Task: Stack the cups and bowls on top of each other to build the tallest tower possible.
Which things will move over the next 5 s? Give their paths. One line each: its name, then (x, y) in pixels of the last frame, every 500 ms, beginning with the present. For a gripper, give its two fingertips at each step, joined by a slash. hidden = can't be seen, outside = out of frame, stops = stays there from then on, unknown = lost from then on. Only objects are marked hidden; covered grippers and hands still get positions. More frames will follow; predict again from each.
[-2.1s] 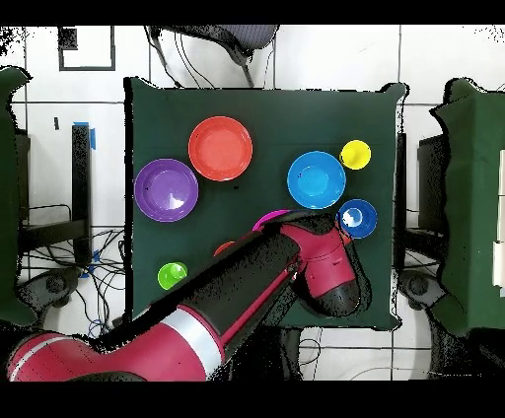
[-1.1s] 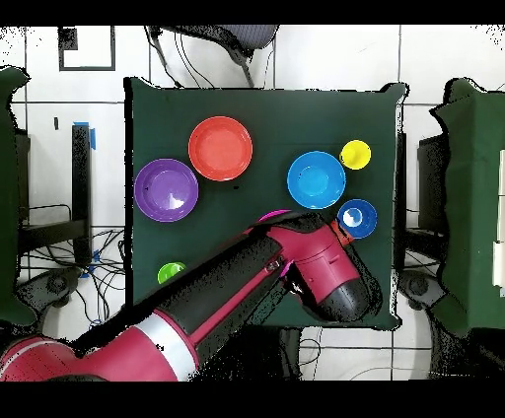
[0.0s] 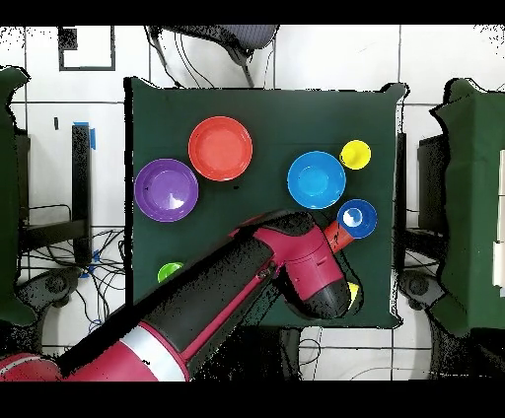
gripper: (267, 249)/(275, 235) (252, 236)/(261, 223) (239, 224)/(250, 212) (237, 225)/(247, 214) (243, 238)/(253, 227) (249, 248)/(258, 236) (250, 249)/(258, 238) (251, 242)/(260, 231) (245, 238)/(253, 226) (246, 249)/(253, 236) (248, 254)/(253, 240)

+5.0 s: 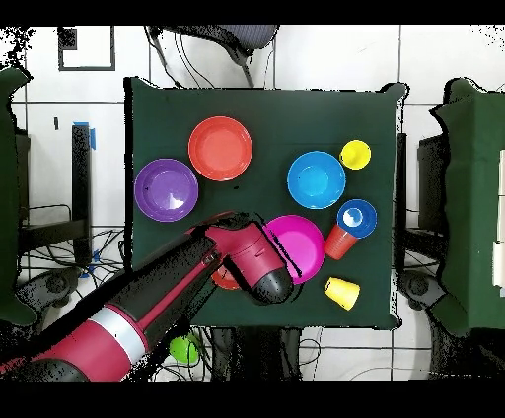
gripper: (248, 254)/(253, 240) (249, 255)/(254, 241) (250, 256)/(256, 242) (250, 257)/(256, 244) (252, 257)/(259, 244) (250, 259)/(257, 246) (246, 263)/(253, 250) (245, 266)/(251, 253) (242, 266)/(249, 253) (240, 266)/(247, 253) (236, 268)/(241, 255)

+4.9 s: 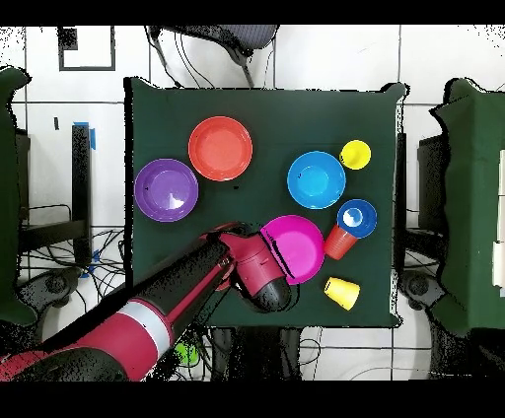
gripper: (236, 268)/(242, 255) (235, 270)/(240, 257) (231, 275)/(235, 262) (229, 268)/(235, 255) (231, 264)/(237, 250) (229, 261)/(236, 249) (228, 262)/(237, 250) (228, 262)/(237, 250) (229, 262)/(238, 250) (234, 266)/(242, 254) (235, 265)/(244, 254)

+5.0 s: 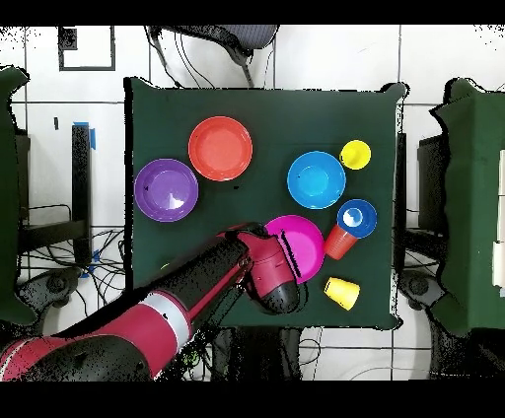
small red bowl: hidden hidden hidden hidden hidden (223, 297) (231, 303) (242, 303) (257, 297) (282, 287) (302, 261)
gripper: (235, 264)/(244, 254) (235, 259)/(245, 249) (236, 256)/(247, 247) (232, 257)/(243, 248) (226, 271)/(235, 260) (234, 281)/(234, 281) (241, 286)/(241, 286) (251, 281)/(251, 281) (270, 275)/(270, 275) (298, 260)/(298, 260) (316, 232)/(316, 232)

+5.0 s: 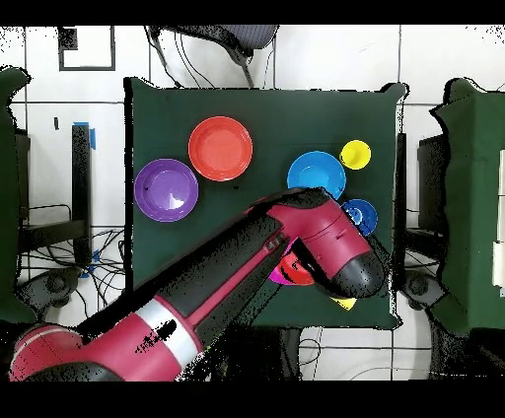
small red bowl: (301, 263) (305, 245) (298, 243) (294, 246) (295, 250) (296, 254) (296, 255) (296, 258) (297, 260) (299, 261) (302, 261)
gripper: (314, 237)/(314, 237) (313, 222)/(313, 222) (302, 222)/(302, 222) (298, 223)/(298, 223) (299, 228)/(299, 228) (300, 232)/(300, 232) (300, 235)/(300, 235) (300, 237)/(300, 237) (300, 240)/(300, 240) (305, 242)/(305, 242) (307, 240)/(307, 240)

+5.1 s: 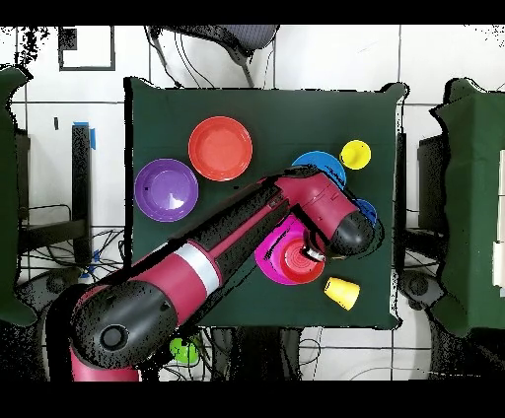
gripper: (307, 240)/(307, 239) (304, 246)/(310, 233) (303, 246)/(310, 233) (305, 245)/(311, 231) (312, 243)/(318, 229) (316, 241)/(321, 225) (326, 223)/(330, 206) (325, 201)/(330, 184) (312, 180)/(319, 164) (305, 158)/(315, 143) (299, 137)/(310, 122)

